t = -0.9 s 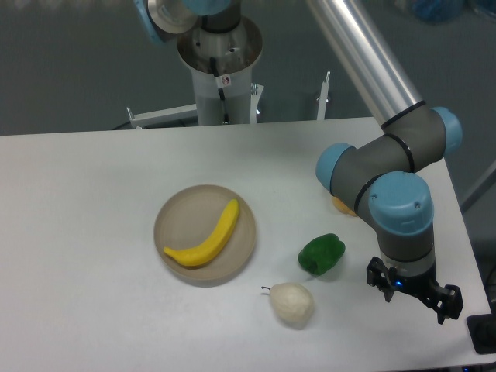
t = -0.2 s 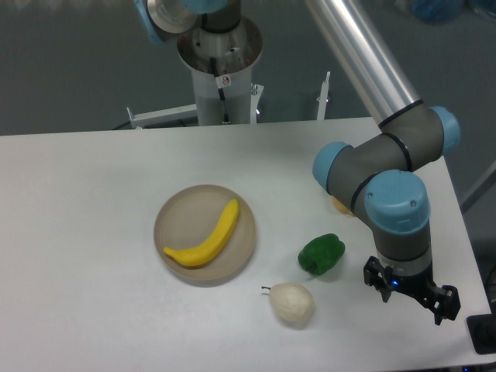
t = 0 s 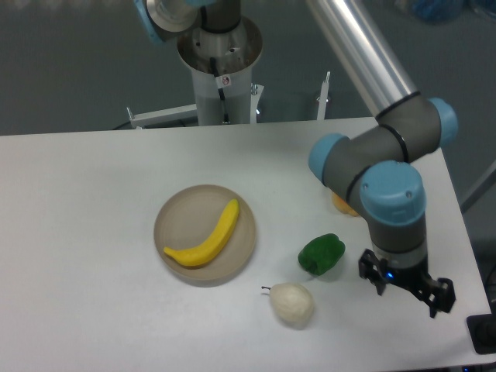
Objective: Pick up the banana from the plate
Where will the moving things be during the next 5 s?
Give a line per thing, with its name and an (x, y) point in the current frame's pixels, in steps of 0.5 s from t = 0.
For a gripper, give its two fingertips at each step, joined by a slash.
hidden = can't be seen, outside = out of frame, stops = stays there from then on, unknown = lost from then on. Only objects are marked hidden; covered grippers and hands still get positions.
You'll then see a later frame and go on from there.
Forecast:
yellow banana: (210, 240) (210, 240) (210, 240) (210, 240) (210, 240) (210, 240) (210, 240) (208, 240) (221, 241) (272, 241) (319, 239)
gripper: (438, 317)/(388, 296) (386, 262)/(340, 242) (315, 246)/(272, 227) (254, 251)/(215, 235) (235, 247)/(199, 230) (236, 242)/(202, 224) (230, 244)/(204, 229) (224, 242)/(211, 235) (228, 244)/(216, 238) (293, 242)/(280, 236) (348, 237)/(333, 231)

